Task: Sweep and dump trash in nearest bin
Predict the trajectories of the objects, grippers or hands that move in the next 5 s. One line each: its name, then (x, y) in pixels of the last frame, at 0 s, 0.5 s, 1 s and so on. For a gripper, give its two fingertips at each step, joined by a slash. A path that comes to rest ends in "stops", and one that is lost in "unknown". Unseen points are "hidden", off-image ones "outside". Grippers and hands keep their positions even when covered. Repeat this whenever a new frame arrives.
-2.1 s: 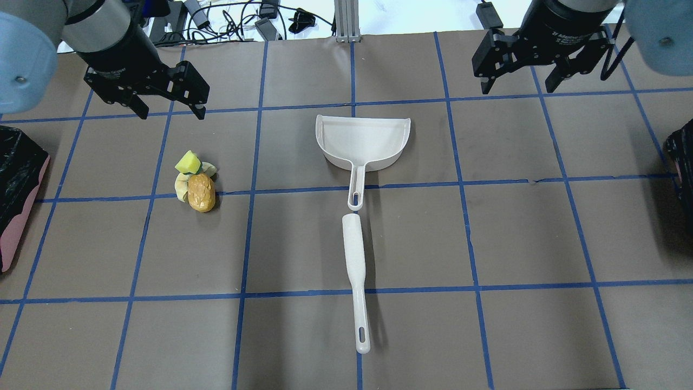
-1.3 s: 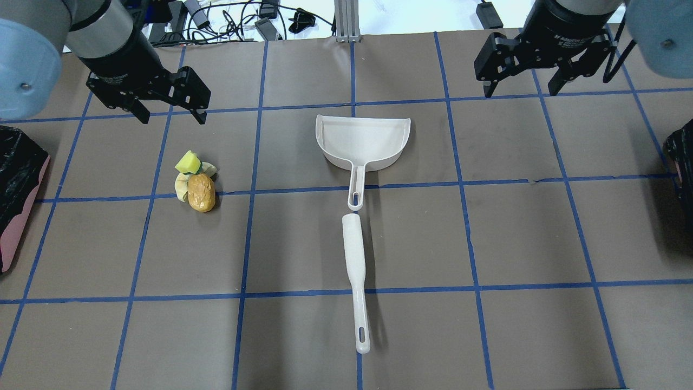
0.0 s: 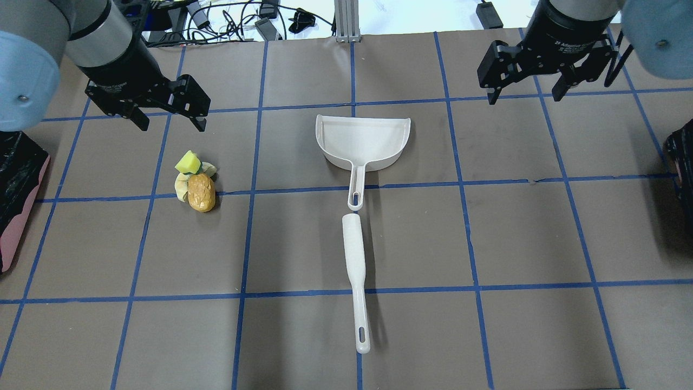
white dustpan: (363, 151) (363, 151) (363, 151) (363, 151) (363, 151) (363, 151) (363, 151) (363, 151) (367, 151) (389, 153) (330, 114)
robot's left gripper: (149, 127)/(202, 127) (150, 119)/(201, 120) (160, 89)/(209, 89) (226, 83)/(272, 87) (279, 105)/(320, 111) (317, 132)/(356, 142) (330, 159)/(368, 171) (339, 175)/(375, 187) (343, 185)/(373, 195) (355, 186)/(369, 191) (341, 151)/(355, 156)
robot's right gripper: (493, 100)/(552, 97) (488, 124)/(547, 123) (457, 160)/(514, 162) (415, 209)/(470, 208) (373, 253)/(423, 249) (343, 286)/(388, 279) (333, 309)/(375, 300) (346, 325)/(382, 316) (348, 322)/(377, 316) (349, 322)/(374, 316) (353, 324)/(366, 321)

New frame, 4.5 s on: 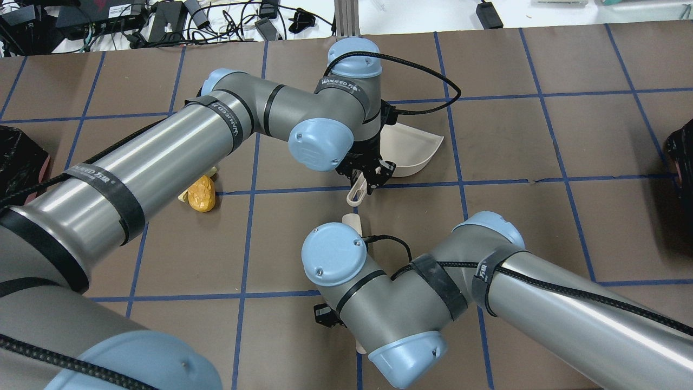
white dustpan: (392, 155) (333, 116) (274, 77) (211, 54) (132, 89) (86, 129) (94, 162) (107, 182) (125, 181) (133, 179) (133, 179)
white brush: (356, 278) (354, 277) (351, 276) (347, 272) (339, 258) (327, 247) (296, 237) (258, 224) (238, 210) (222, 202) (210, 196)
robot's left gripper: (355, 187)/(369, 191) (343, 154)/(357, 160) (263, 90)/(276, 96) (140, 68)/(152, 77) (40, 96)/(48, 107) outside (17, 161)/(15, 174) (38, 171)/(35, 183) (56, 170)/(53, 183) (68, 166)/(64, 178) (69, 166)/(65, 178)
robot's right gripper: (349, 322)/(374, 316) (352, 324)/(366, 321) (353, 324)/(366, 321) (350, 316)/(363, 313) (341, 301)/(354, 299) (328, 292)/(342, 290) (289, 278)/(302, 277) (248, 266)/(261, 267) (225, 255)/(237, 255) (211, 245)/(222, 246) (194, 238)/(205, 239)

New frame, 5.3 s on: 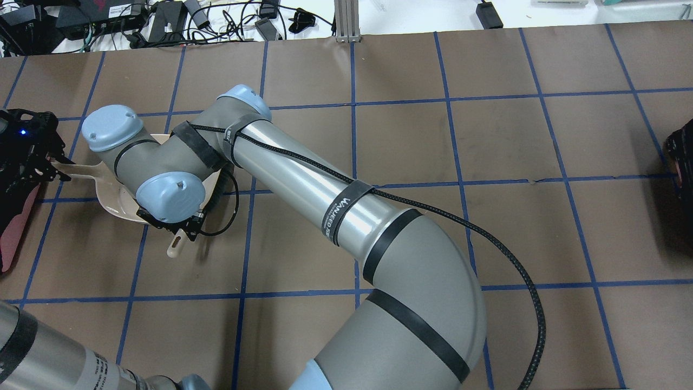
white dustpan: (133, 179) (133, 179) (133, 178) (131, 177) (130, 176) (130, 174) (135, 162) (136, 141) (70, 104) (24, 116) (2, 125)
white brush: (202, 193) (174, 185) (151, 180) (138, 180) (127, 180) (149, 174) (190, 147) (273, 178) (343, 226) (363, 252) (367, 268)
yellow sponge piece: hidden hidden hidden hidden hidden hidden hidden (134, 117) (57, 82) hidden hidden
golden bread roll: hidden hidden hidden hidden hidden hidden (143, 170) (144, 149) (83, 115) hidden hidden
pale curved food scrap: hidden hidden hidden hidden hidden hidden hidden (145, 130) (73, 96) hidden hidden
robot's left gripper: (69, 166)/(65, 178) (70, 165)/(67, 177) (71, 165)/(67, 177) (70, 164)/(66, 176) (70, 163)/(66, 175) (69, 161)/(65, 173) (69, 156)/(67, 168) (64, 146)/(64, 158) outside outside outside
robot's right gripper: (184, 235)/(195, 237) (158, 225)/(170, 227) (135, 216)/(147, 219) (111, 214)/(123, 218) (108, 217)/(122, 221) (130, 214)/(145, 217) (180, 194)/(195, 196) (273, 230)/(288, 230) (339, 270)/(355, 270) (360, 294)/(375, 294) (365, 306)/(379, 306)

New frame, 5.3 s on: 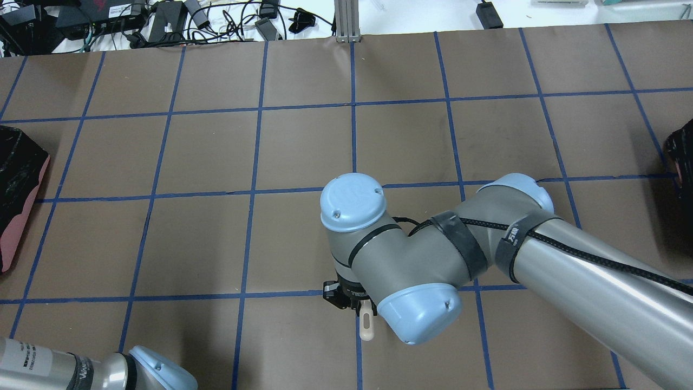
white dustpan: hidden hidden hidden hidden hidden (13, 74) (58, 46) (127, 48) (209, 63) (283, 79) (328, 100)
robot's left gripper: outside outside outside outside outside outside outside (66, 72)/(82, 79) (164, 90)/(181, 94) (248, 112)/(264, 114) (306, 135)/(321, 136)
robot's right gripper: (361, 311)/(374, 310) (357, 315)/(370, 314) (356, 317)/(369, 316) (357, 317)/(370, 316) (350, 313)/(376, 311) (340, 306)/(380, 303) (333, 279)/(380, 275) (369, 243)/(421, 237) (432, 193)/(489, 185) (489, 120)/(550, 115) (479, 112)/(540, 109)

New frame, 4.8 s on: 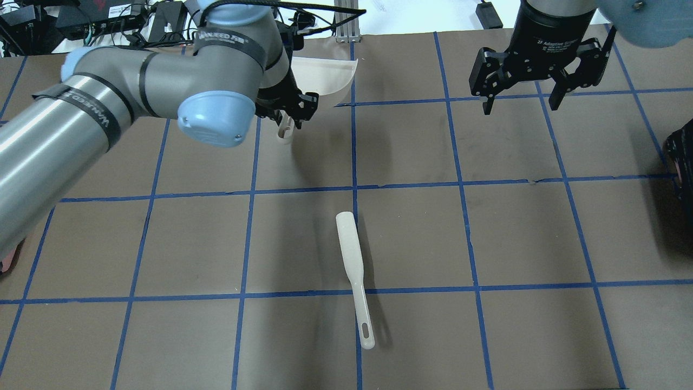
white dustpan: (312, 88) (342, 111) (360, 128) (367, 135) (368, 139) stops
robot's left gripper: (283, 124)/(298, 125) (325, 144)/(341, 144) (345, 160)/(359, 160) (352, 167)/(366, 167) (357, 177)/(371, 177) (350, 173)/(376, 173) (315, 149)/(356, 146) (238, 107)/(283, 102) (157, 87)/(205, 82) (146, 109)/(196, 104) (147, 123)/(197, 118)
robot's right gripper: (488, 110)/(550, 106) (459, 123)/(518, 118) (452, 133)/(511, 126) (463, 131)/(523, 122) (462, 130)/(523, 122) (465, 131)/(525, 122) (464, 132)/(524, 123) (458, 132)/(518, 123) (456, 132)/(514, 122) (450, 132)/(509, 123) (458, 127)/(517, 119)

